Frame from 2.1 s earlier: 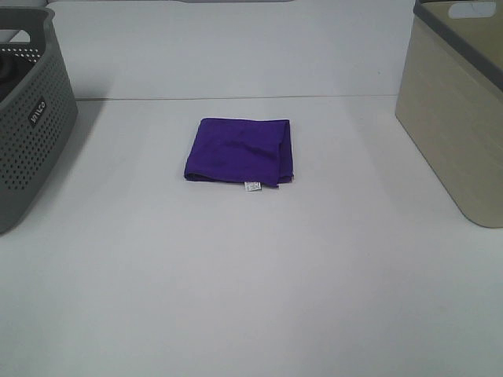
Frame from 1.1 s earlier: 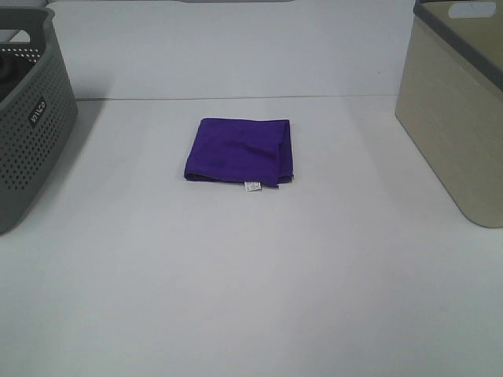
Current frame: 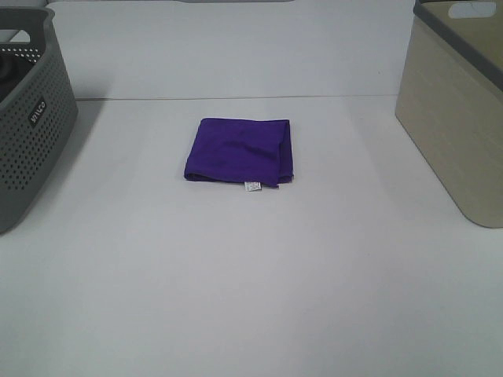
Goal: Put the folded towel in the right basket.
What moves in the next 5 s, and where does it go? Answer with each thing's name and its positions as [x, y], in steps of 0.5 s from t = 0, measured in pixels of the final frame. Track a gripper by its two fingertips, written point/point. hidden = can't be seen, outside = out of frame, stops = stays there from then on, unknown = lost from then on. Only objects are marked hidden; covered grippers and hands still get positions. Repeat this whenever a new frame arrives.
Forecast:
folded purple towel: [240, 151] [240, 151] [240, 151] [240, 151] [240, 151] [240, 151] [240, 151] [240, 151] [240, 151] [230, 152] [190, 155]
black robot gripper: outside outside outside outside outside [299, 30]/[364, 50] [280, 70]/[337, 91] [274, 120]/[325, 137] [271, 138]/[317, 153] [245, 136]/[280, 152] [210, 151]/[213, 153]

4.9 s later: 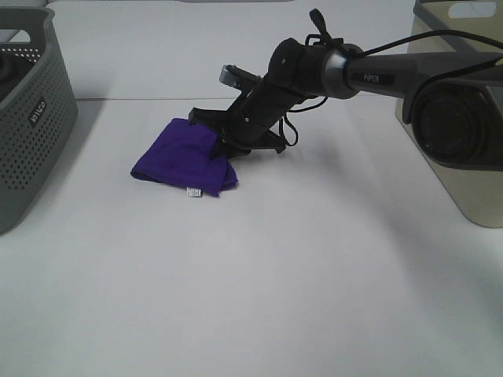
folded purple towel: [188, 157] [204, 143] [264, 9] hidden hidden hidden hidden hidden hidden hidden hidden
black robot gripper: [211, 156]/[214, 157] [207, 121]/[211, 122] outside outside outside outside outside outside outside outside outside

